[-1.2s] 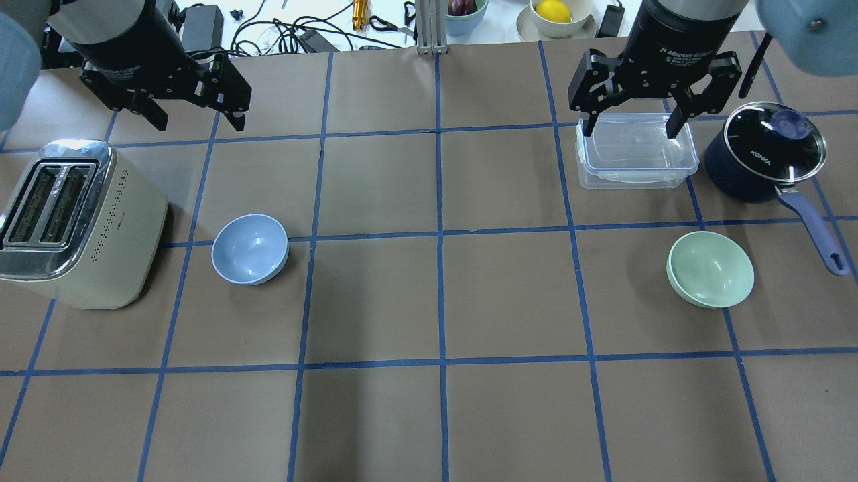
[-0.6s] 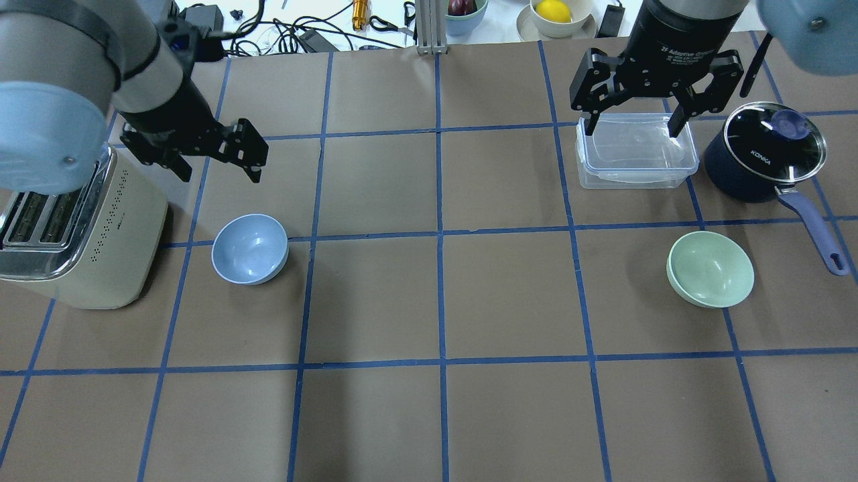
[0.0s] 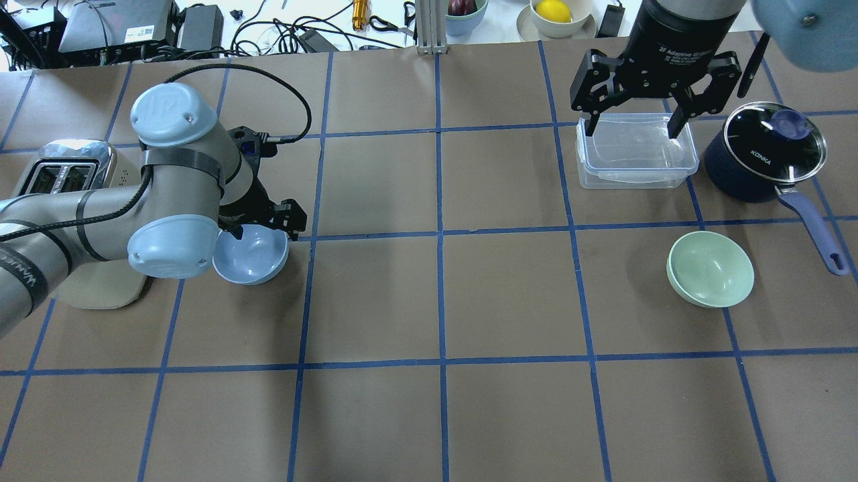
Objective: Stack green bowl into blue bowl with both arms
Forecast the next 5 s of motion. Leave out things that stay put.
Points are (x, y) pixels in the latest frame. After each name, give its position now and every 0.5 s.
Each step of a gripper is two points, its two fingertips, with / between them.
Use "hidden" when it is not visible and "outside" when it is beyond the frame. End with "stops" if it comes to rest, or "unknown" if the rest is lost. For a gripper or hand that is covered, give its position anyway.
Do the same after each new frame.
blue bowl: (249, 249) (249, 249) (262, 242) (327, 235) (405, 230) (423, 229) (429, 230) stops
green bowl: (709, 269) (709, 269) (709, 269) (709, 269) (709, 269) (707, 266) (703, 261) (669, 252) (573, 233) (477, 215) (434, 210)
robot's left gripper: (244, 234)/(294, 235) (257, 249)/(301, 250) (288, 245)/(293, 245) (383, 219)/(386, 219) (447, 220)/(450, 219) (459, 226)/(462, 225) (451, 190)/(476, 185) (310, 123)/(366, 120) (198, 120)/(263, 122) stops
robot's right gripper: (591, 130)/(667, 133) (594, 153)/(667, 154) (633, 180)/(699, 175) (701, 209)/(761, 207) (732, 257)/(786, 250) (725, 277)/(768, 273) (744, 276)/(748, 276) (715, 241)/(717, 240) (600, 213)/(603, 214) (493, 214)/(496, 215) (470, 221)/(473, 222)

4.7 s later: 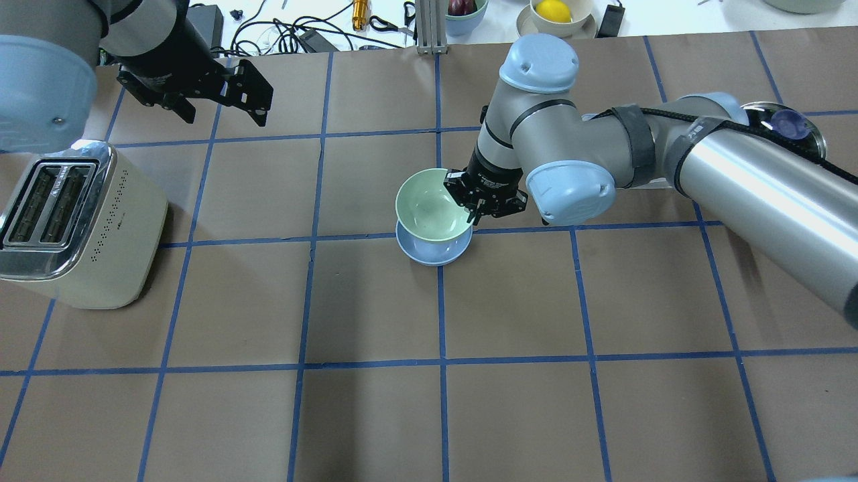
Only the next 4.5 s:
green bowl: (434, 206) (434, 214) (434, 221) stops
robot's left gripper: (196, 118)/(261, 120) (197, 119)/(262, 121) (201, 129)/(265, 132) (201, 131)/(266, 134) (201, 131)/(265, 133) (194, 133)/(261, 135) (189, 135)/(257, 138) stops
robot's right gripper: (474, 217)/(476, 218) (466, 221)/(475, 224) (471, 192)/(508, 203) (551, 131)/(617, 137) (640, 119)/(716, 120) (637, 144)/(712, 147) (614, 133)/(688, 131) stops

